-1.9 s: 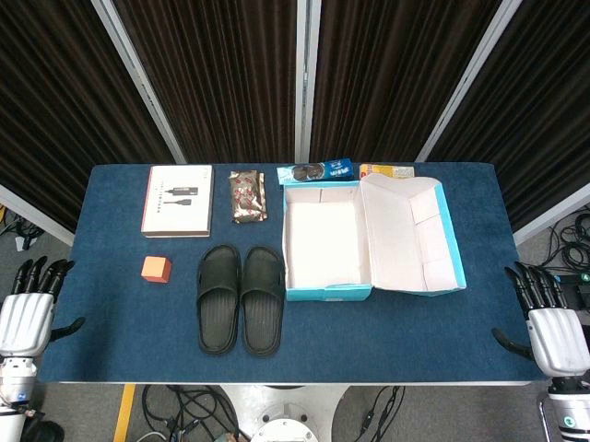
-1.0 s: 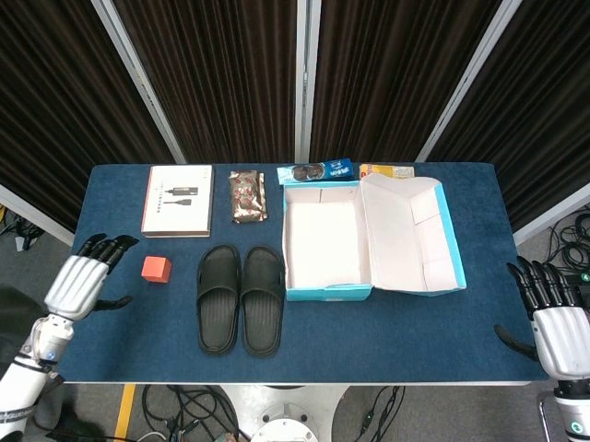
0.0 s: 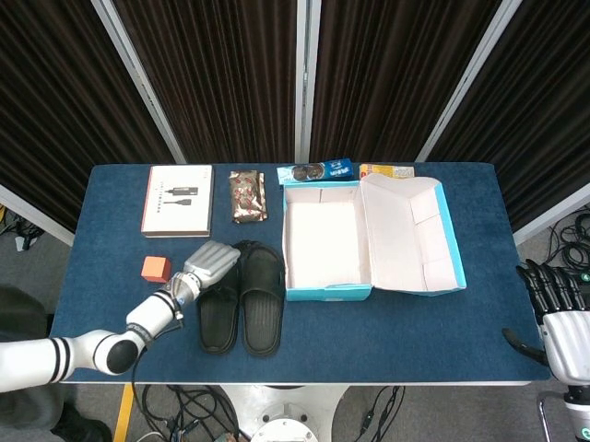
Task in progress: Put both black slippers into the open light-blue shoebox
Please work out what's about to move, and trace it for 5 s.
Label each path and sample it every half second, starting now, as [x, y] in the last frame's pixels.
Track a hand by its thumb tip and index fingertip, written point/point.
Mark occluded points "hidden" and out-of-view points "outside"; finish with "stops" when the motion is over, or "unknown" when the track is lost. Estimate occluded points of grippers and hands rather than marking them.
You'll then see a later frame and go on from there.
black slipper: [263, 300] [263, 300] [263, 300] [263, 300] [263, 300] [265, 301] [252, 291] [235, 270] [262, 250] [294, 236] [326, 231]
left robot hand: [232, 295]/[255, 243] [243, 293]/[263, 246] [248, 293]/[268, 245] [253, 291]/[270, 248] [258, 289]/[270, 257] [259, 285]/[267, 262] [244, 274]/[251, 250] [224, 258]/[226, 231] [244, 242]/[245, 207] [273, 230]/[276, 190] [307, 224]/[309, 186]
right robot hand: [503, 330]/[517, 267] [509, 332]/[523, 269] [513, 334]/[528, 270] [516, 335]/[531, 271] [520, 336]/[537, 274] [524, 337]/[541, 276] [519, 335]/[536, 273] [513, 333]/[528, 270] stops

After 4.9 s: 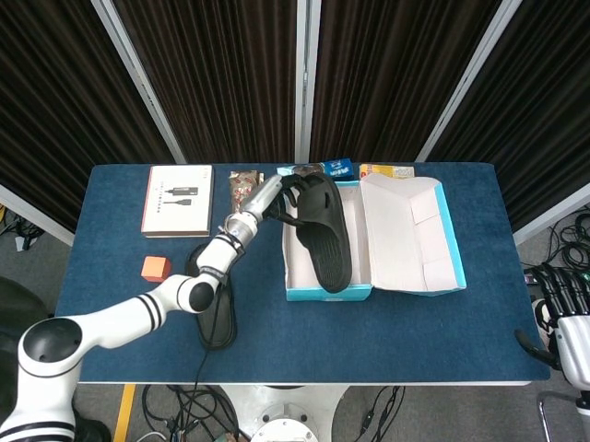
black slipper: [324, 231] [334, 228] [332, 234] [331, 240] [332, 239] [329, 237] [330, 237] [330, 237] [324, 241] [319, 245] [319, 245]
left robot hand: [305, 224]/[308, 186] [314, 223]/[315, 186] [313, 231]/[315, 193] [312, 239]/[315, 199] [313, 241]/[315, 187] [310, 238]/[322, 180] [309, 243]/[334, 186] [323, 259]/[348, 223] [324, 259]/[347, 229] [320, 253]/[341, 223] [290, 244]/[312, 209]

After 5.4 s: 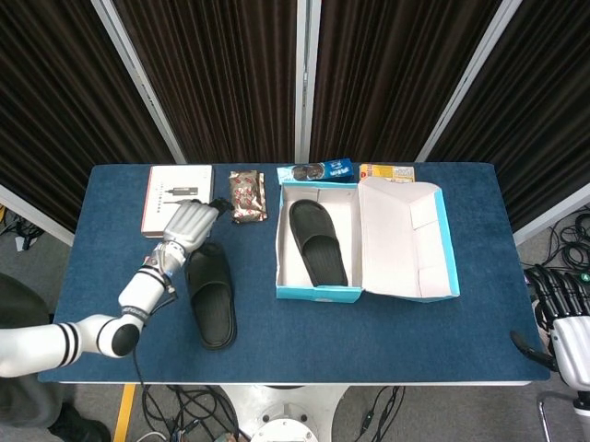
black slipper: [211, 295] [211, 295] [210, 296] [205, 287] [232, 262] [297, 241] [324, 232] [321, 234] [313, 233] [303, 234] [296, 234]
left robot hand: [209, 241]/[232, 206] [196, 289]/[215, 243] [200, 289]/[210, 253] [196, 276]/[198, 246] [219, 250]/[218, 215] [277, 227]/[279, 190] [304, 218]/[304, 186] [303, 224]/[301, 190] [296, 227]/[295, 188] [287, 230]/[286, 177] [281, 233]/[283, 172]

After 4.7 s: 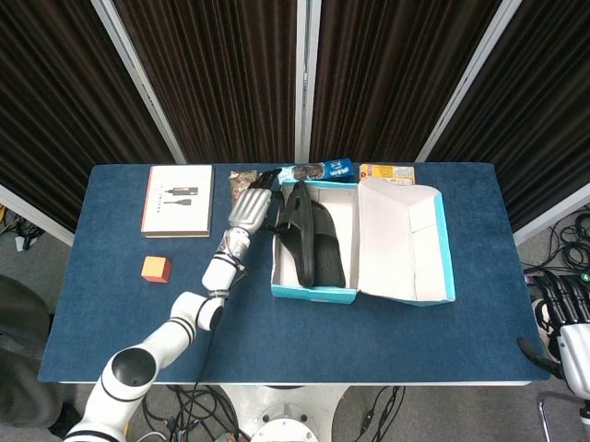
black slipper: [319, 247] [318, 248] [314, 247] [312, 247] [312, 247] [312, 247] [312, 247] [312, 247] [312, 247] [307, 245] [301, 241]
black slipper: [298, 234] [295, 235] [293, 233] [292, 232] [292, 232] [292, 232] [291, 234] [290, 234] [290, 234] [285, 233] [277, 232]
light-blue shoebox: [362, 242] [360, 245] [357, 248] [354, 249] [354, 249] [353, 249] [353, 249] [353, 249] [353, 249] [348, 243] [340, 236]
left robot hand: [282, 231]/[281, 170] [280, 234]/[284, 173] [276, 226]/[285, 168] [278, 228]/[291, 165] [284, 262]/[309, 227] [284, 266]/[308, 240] [276, 261]/[296, 236] [281, 256]/[304, 226] [287, 250]/[310, 218] [286, 246]/[308, 212] [279, 244]/[300, 205]

